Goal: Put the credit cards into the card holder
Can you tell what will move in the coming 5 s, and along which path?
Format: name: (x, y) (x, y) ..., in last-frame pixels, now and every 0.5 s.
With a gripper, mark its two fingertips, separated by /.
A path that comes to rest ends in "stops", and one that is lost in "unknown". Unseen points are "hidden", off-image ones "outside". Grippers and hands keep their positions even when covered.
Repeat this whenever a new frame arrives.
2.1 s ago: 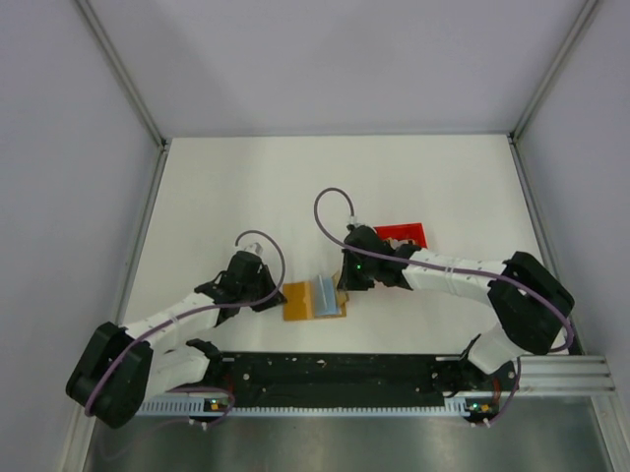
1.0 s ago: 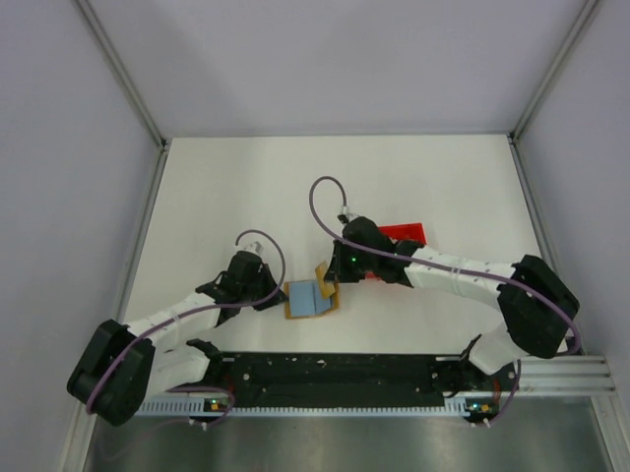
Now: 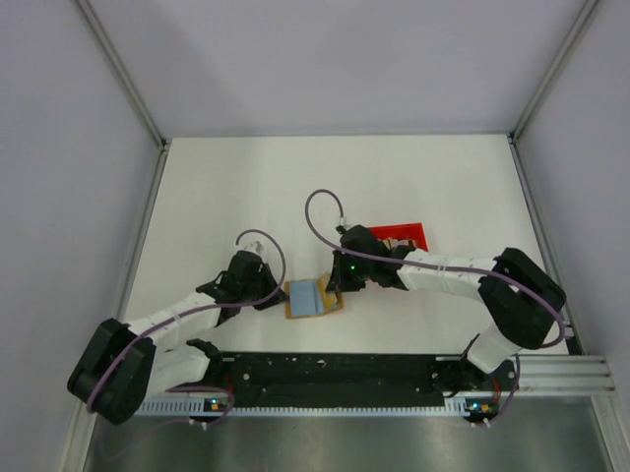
gold credit card: (326, 292) (320, 297) (319, 295) (317, 293) (318, 295) (316, 297) (308, 300) stops
robot's right gripper: (327, 290)/(327, 290) (320, 296)/(320, 296) (321, 291)/(321, 291) (317, 293)/(317, 293) (321, 288)/(331, 290) (312, 293)/(323, 293) (308, 298)/(318, 297) (333, 258)/(345, 257) (376, 245)/(387, 246) (378, 251)/(386, 251) (374, 251)/(377, 251)

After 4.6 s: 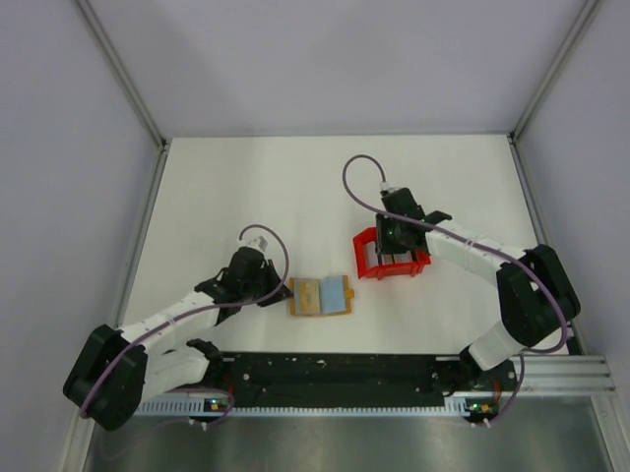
red card bin: (391, 252) (386, 254) (382, 254) (379, 255) (375, 256) (374, 252) (374, 251) (375, 253) stops
robot's right gripper: (377, 250)/(383, 250) (372, 251)/(375, 251) (364, 251)/(365, 251) (357, 255)/(360, 255) (360, 248)/(360, 248) (367, 238)/(367, 238) (362, 243)/(362, 243) (358, 252)/(359, 252) (369, 243)/(384, 241) (358, 256)/(374, 254) (357, 255)/(376, 254)

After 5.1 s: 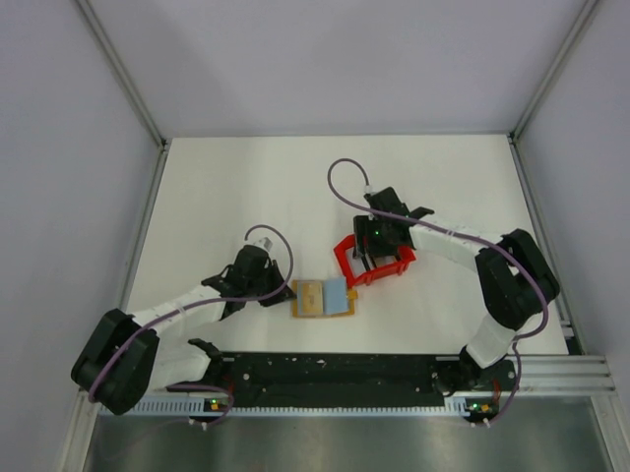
tan card holder with clear sleeves: (323, 298) (324, 301) (325, 303) (322, 306) (319, 308) (317, 310) (317, 302) (311, 297) (310, 296) (314, 302) (316, 303)
red card bin: (374, 258) (362, 262) (357, 261) (357, 269) (357, 277) (355, 280) (372, 274) (379, 272) (379, 271) (375, 275) (375, 278)
robot's left gripper: (295, 296)/(295, 296) (295, 295)/(295, 295) (298, 293)/(298, 293) (299, 292)/(299, 292) (298, 291)/(298, 291) (298, 290)/(298, 290) (298, 282)/(298, 282) (290, 280)/(290, 280) (293, 277)/(293, 277) (286, 290)/(286, 290) (289, 289)/(289, 289)
robot's right gripper: (355, 256)/(373, 255) (342, 259)/(354, 259) (340, 268)/(348, 267) (349, 275)/(353, 273) (347, 279)/(349, 278) (344, 286)/(346, 285) (359, 275)/(361, 274) (352, 273)/(357, 271) (347, 273)/(361, 268) (359, 266)/(375, 262) (346, 281)/(362, 278)

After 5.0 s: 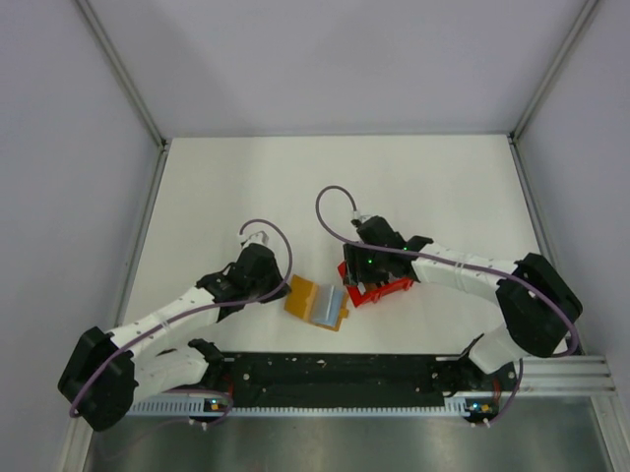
gold credit card with black stripe: (368, 280) (367, 279) (365, 279) (365, 276) (366, 272) (353, 276) (334, 290) (306, 301) (312, 290) (330, 290) (339, 291)
robot's left gripper: (289, 289)/(289, 289) (290, 289)/(290, 289) (291, 288)/(291, 288) (291, 288)/(291, 288) (291, 288)/(291, 288) (283, 295)/(283, 295) (277, 305)/(277, 305) stops
robot's right gripper: (345, 281)/(361, 279) (343, 281)/(357, 278) (345, 280)/(354, 279) (350, 278)/(352, 278) (360, 272)/(360, 272) (357, 257)/(357, 257) (334, 286)/(334, 286) (305, 295)/(305, 295) (315, 287)/(315, 287) (335, 293)/(335, 293) (342, 288)/(342, 288)

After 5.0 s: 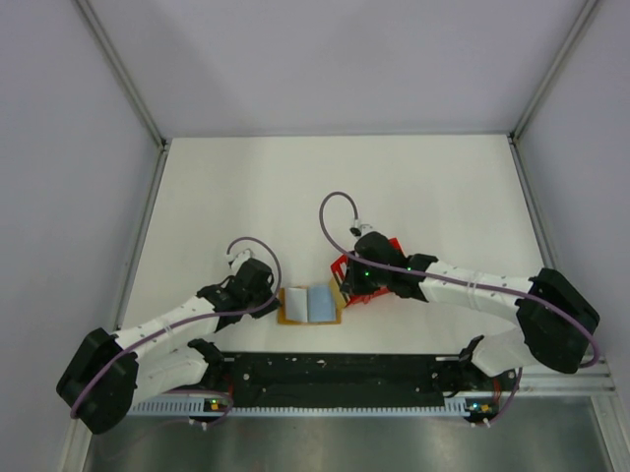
gold credit card with black stripe: (339, 291) (335, 299) (321, 301) (315, 300) (317, 299) (313, 297) (310, 298) (307, 299) (303, 300) (296, 302) (296, 303)
robot's right gripper: (342, 288)/(342, 288) (340, 296)/(340, 296) (319, 296)/(319, 296) (320, 294)/(320, 294) (322, 299)/(322, 299) (317, 296)/(317, 296) (316, 297)/(316, 297) (313, 297)/(313, 297) (309, 298)/(309, 298) (302, 303)/(303, 304) (299, 303)/(311, 304)

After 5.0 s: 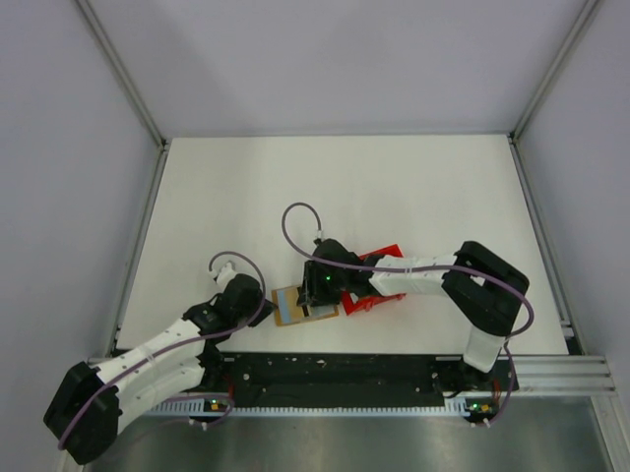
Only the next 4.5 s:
red card bin: (373, 279) (372, 279) (372, 280) (371, 283) (388, 276) (398, 272) (400, 271) (407, 269) (405, 268) (399, 270)
gold credit card with black stripe: (296, 303) (290, 305) (286, 305) (285, 301) (284, 299) (283, 298) (284, 298) stops
robot's right gripper: (299, 303)/(311, 304) (291, 308)/(303, 307) (286, 312)/(298, 311) (323, 270)/(336, 268) (384, 266)/(397, 268) (397, 253)/(411, 254) (393, 254)/(409, 256) (395, 262)/(422, 264) (391, 263)/(406, 264) (380, 266)/(392, 267)

